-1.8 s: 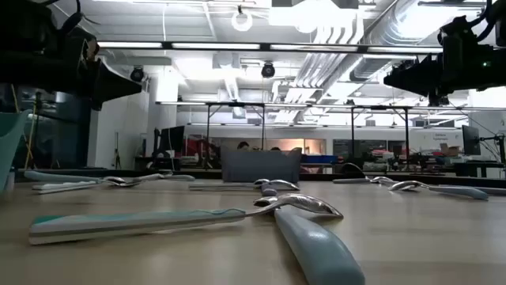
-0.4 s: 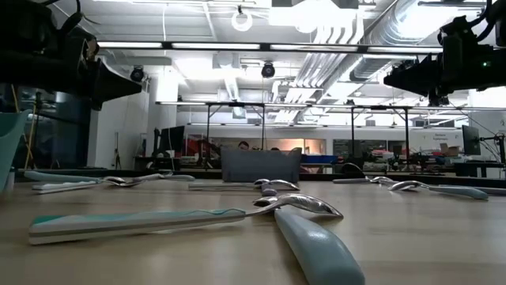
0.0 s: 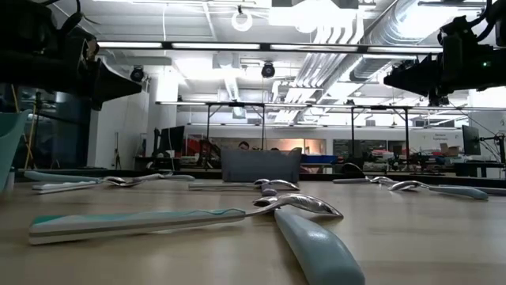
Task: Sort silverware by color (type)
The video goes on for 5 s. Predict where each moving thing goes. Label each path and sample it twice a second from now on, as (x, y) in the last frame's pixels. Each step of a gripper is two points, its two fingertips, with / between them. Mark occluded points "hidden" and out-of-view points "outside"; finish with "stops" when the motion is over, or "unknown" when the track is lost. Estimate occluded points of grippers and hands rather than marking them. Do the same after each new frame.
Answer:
white and teal handled spoon: (244, 186) (244, 186) (244, 186) (244, 186) (244, 186) (244, 186) (244, 186) (246, 186) (245, 181) (215, 135) (127, 67)
robot's left gripper: (141, 89)/(141, 89) (142, 81)/(142, 81) (141, 54)/(141, 54) (159, 54)/(159, 54) (198, 71)/(198, 71) (225, 123)/(224, 122) (237, 164)/(237, 164) (239, 189)/(239, 190) (232, 192)/(232, 192) (215, 130)/(215, 130) (116, 51)/(116, 49)

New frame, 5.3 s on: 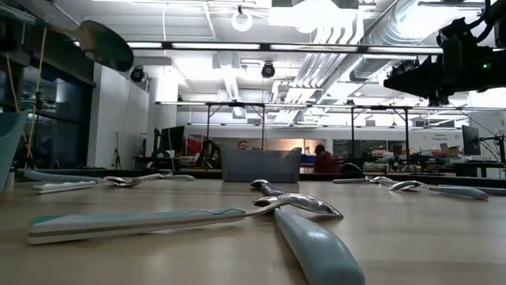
teal plastic basket: (9, 150) (10, 151) (11, 151) (12, 152) (15, 154) stops
robot's left gripper: outside outside outside outside outside outside (50, 24)/(50, 24) (149, 26)/(149, 26) (190, 25)/(190, 25) (207, 32)/(207, 32) (240, 36)/(240, 36)

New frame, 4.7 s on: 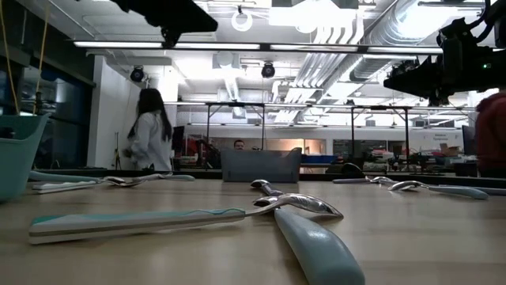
robot's left gripper: (218, 27)/(218, 27) (261, 44)/(261, 44) (280, 58)/(280, 58) (258, 60)/(258, 60) (258, 61)/(258, 61) (255, 67)/(255, 67) (255, 69)/(255, 69) (253, 83)/(253, 83) (251, 92)/(251, 92) (250, 101)/(250, 101) (246, 110)/(246, 110)
robot's right gripper: (384, 85)/(384, 85) (384, 85)/(384, 85) (384, 85)/(384, 85) (384, 85)/(384, 85) (384, 76)/(384, 76) (384, 92)/(384, 93) (385, 102)/(385, 106) (423, 127)/(424, 129) (446, 156)/(445, 156) (449, 183)/(445, 179) (446, 192)/(443, 190)

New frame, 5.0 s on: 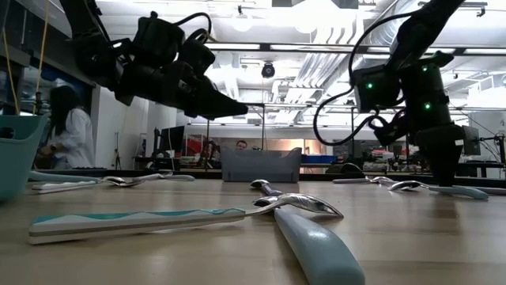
gray handled spoon: (449, 188) (448, 188) (443, 172) (437, 129) hidden hidden hidden hidden hidden hidden hidden
robot's left gripper: (246, 110)/(246, 110) (223, 107)/(223, 107) (221, 106)/(221, 106) (222, 103)/(222, 103) (222, 105)/(222, 105) (220, 112)/(220, 112) (219, 113)/(219, 113) (216, 110)/(216, 110) (216, 118)/(216, 118) stops
robot's right gripper: (446, 192)/(443, 190) (444, 196)/(443, 194) (435, 181)/(435, 180) (422, 124)/(422, 125) (483, 82)/(483, 83) outside outside outside outside outside outside

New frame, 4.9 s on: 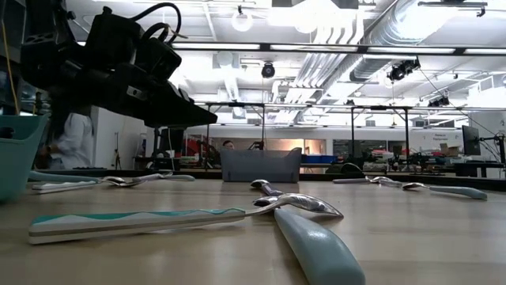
robot's left gripper: (216, 119)/(216, 119) (215, 120)/(215, 120) (213, 124)/(213, 124) (218, 129)/(218, 129) (226, 132)/(226, 132) (219, 145)/(219, 145) (217, 146)/(217, 146) (216, 158)/(216, 158) (102, 165)/(102, 165) (90, 169)/(82, 173) (80, 183)/(74, 187)
robot's right gripper: outside (410, 79)/(409, 79) (263, 120)/(263, 120) (244, 98)/(244, 98) (250, 103)/(250, 103) (255, 110)/(255, 110) (259, 119)/(261, 120) (259, 121)/(259, 121) (267, 134)/(267, 134) stops

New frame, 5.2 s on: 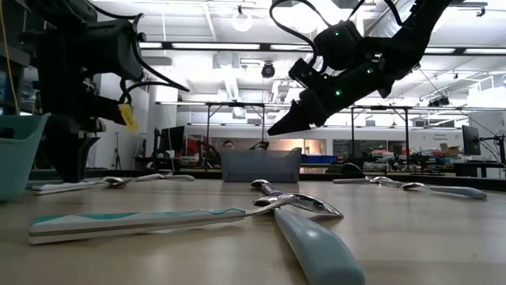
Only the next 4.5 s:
blue-gray handled spoon: (81, 182) (124, 155) (168, 128) (212, 101) (245, 126) (254, 150) hidden hidden hidden hidden
robot's left gripper: (75, 185)/(73, 187) (88, 165)/(87, 166) (174, 98)/(174, 97) (219, 97)/(219, 97) (256, 124)/(256, 124) (257, 151)/(258, 151) (254, 156)/(255, 156) (253, 156)/(254, 156) (259, 126)/(259, 126) (280, 127)/(280, 127)
robot's right gripper: (268, 133)/(268, 133) (268, 133)/(268, 133) (268, 133)/(268, 133) (265, 128)/(265, 128) (282, 116)/(282, 116) (298, 99)/(298, 99) (298, 100)/(298, 100) stops

